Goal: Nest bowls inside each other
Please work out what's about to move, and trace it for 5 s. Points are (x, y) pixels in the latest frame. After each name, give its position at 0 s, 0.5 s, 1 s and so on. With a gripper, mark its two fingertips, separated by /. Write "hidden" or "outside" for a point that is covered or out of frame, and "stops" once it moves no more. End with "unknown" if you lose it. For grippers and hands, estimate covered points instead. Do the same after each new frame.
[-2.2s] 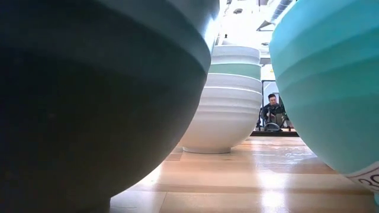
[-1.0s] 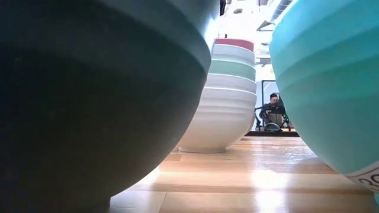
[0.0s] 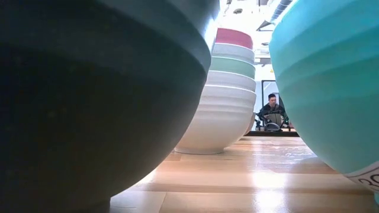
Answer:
black bowl: hidden hidden (332, 120) (320, 112) (277, 3) (235, 5) (208, 17) (196, 40) (195, 33) (199, 37) (201, 39)
right gripper: outside outside outside outside outside outside (243, 18)/(250, 24) (240, 29)/(248, 36) (238, 30)/(252, 43) (240, 27)/(257, 45) (244, 26)/(258, 40)

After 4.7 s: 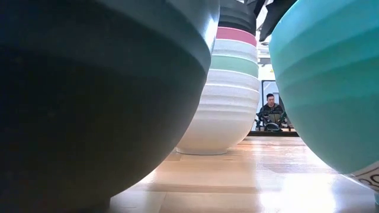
black bowl: (201, 39) (201, 39) (202, 40) (201, 39) (201, 39) (201, 39) (201, 39) (201, 39) (201, 39) (201, 39) (201, 49)
black bowl: (74, 92) (74, 92) (74, 92) (74, 92) (78, 92) (94, 95) (92, 96) (62, 83) hidden (182, 0) (196, 13)
right gripper: (245, 26)/(261, 42) (244, 26)/(256, 38) (242, 22)/(255, 33) (228, 2)/(245, 10) outside outside outside outside outside outside outside

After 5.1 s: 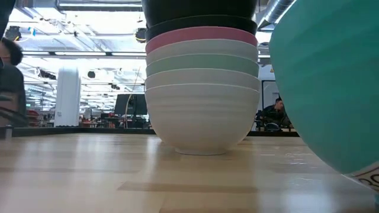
white bowl: (202, 77) (204, 75) (204, 75) (204, 75) (204, 75) (204, 75) (204, 75) (200, 76) (208, 81) stops
pink bowl: (202, 64) (203, 63) (204, 62) (204, 62) (204, 62) (204, 62) (204, 62) (199, 63) (208, 69) stops
black bowl: (201, 52) (203, 51) (203, 50) (203, 50) (203, 50) (203, 50) (203, 50) (199, 51) (208, 58) stops
black bowl: (200, 17) (202, 36) (203, 36) (203, 34) (203, 34) (203, 34) (203, 34) (199, 35) (208, 41) stops
turquoise bowl: (361, 86) (361, 86) (361, 86) (361, 86) hidden hidden hidden (197, 9) (207, 17) (208, 25) (208, 25)
left gripper: (178, 5)/(185, 1) (174, 21)/(192, 16) outside outside outside outside outside (135, 38)/(146, 28) (153, 58)/(163, 47) (161, 62)/(178, 52) (163, 85)/(184, 79)
right gripper: outside outside outside outside outside outside outside (228, 14)/(236, 20) (232, 17)/(240, 22) (234, 12)/(252, 25) (242, 7)/(259, 20)

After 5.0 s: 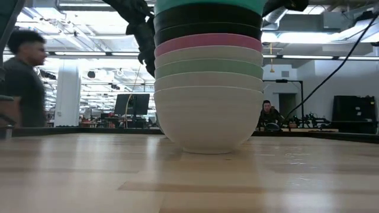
white bowl: (208, 120) (208, 120) (208, 120) (208, 120) (208, 120) (208, 120) (208, 120) (208, 120) (206, 120) (203, 120) (200, 120)
white bowl: (208, 106) (208, 106) (208, 106) (208, 106) (208, 106) (208, 106) (208, 106) (208, 106) (206, 108) (203, 109) (200, 110)
light green bowl: (208, 93) (208, 93) (208, 93) (208, 93) (208, 93) (208, 93) (208, 93) (208, 93) (206, 96) (202, 98) (200, 100)
white bowl: (208, 81) (208, 81) (208, 81) (208, 81) (208, 81) (208, 81) (208, 81) (208, 81) (206, 84) (202, 87) (200, 89)
pink bowl: (208, 69) (208, 69) (208, 69) (208, 69) (208, 69) (208, 69) (208, 69) (208, 69) (206, 72) (202, 76) (200, 79)
black bowl: (208, 58) (208, 58) (208, 58) (208, 58) (208, 58) (208, 58) (208, 58) (208, 58) (205, 61) (202, 66) (200, 68)
black bowl: (208, 41) (208, 41) (208, 41) (208, 41) (208, 41) (208, 41) (208, 41) (208, 41) (205, 45) (201, 51) (200, 54)
turquoise bowl: (208, 25) (208, 25) (208, 25) (208, 25) (208, 25) (208, 25) (208, 25) (208, 25) (205, 29) (202, 34) (200, 38)
dark teal bowl: (177, 124) (177, 124) (176, 124) (174, 124) hidden hidden hidden hidden hidden (201, 17) (200, 21)
left gripper: (163, 85)/(184, 79) (161, 101)/(181, 98) (160, 118)/(172, 115) (168, 89)/(173, 86) (181, 38)/(186, 36) outside outside outside outside (166, 12)/(172, 7) (165, 15)/(174, 8)
right gripper: (242, 7)/(259, 20) (245, 14)/(262, 26) (253, 24)/(267, 33) (262, 50)/(275, 56) (265, 86)/(277, 90) (265, 95)/(275, 99) (258, 100)/(268, 104) (250, 104)/(261, 109) stops

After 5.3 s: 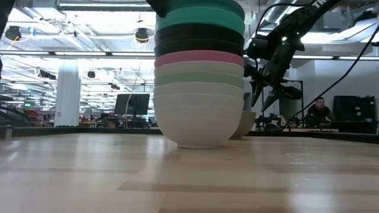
tan bowl: (233, 125) (233, 125) (233, 125) (235, 121) (243, 81) (248, 1) hidden (204, 0) (203, 6) (196, 12) (195, 14)
left gripper: (163, 18)/(175, 8) outside outside outside outside (117, 25)/(120, 2) (98, 34)/(98, 12) (92, 40)/(96, 16) (92, 41)/(95, 16) (89, 42)/(94, 17) (89, 43)/(94, 17)
right gripper: (252, 107)/(262, 112) (252, 107)/(262, 112) (248, 113)/(256, 116) (247, 116)/(253, 118) (257, 82)/(261, 86) (262, 6)/(266, 10) outside (235, 2)/(240, 8) (233, 6)/(238, 12) (227, 9)/(234, 15) (224, 5)/(237, 12)

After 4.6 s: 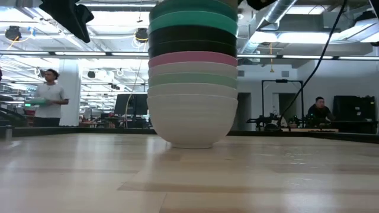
left gripper: (89, 43)/(94, 17) (89, 43)/(94, 17) (89, 43)/(94, 17) (90, 42)/(94, 17) (95, 38)/(97, 13) (105, 35)/(105, 10) (105, 44)/(109, 18) (104, 47)/(110, 21) stops
right gripper: (226, 9)/(233, 15) (224, 4)/(237, 11) (221, 0)/(239, 9) outside outside outside outside outside outside outside outside

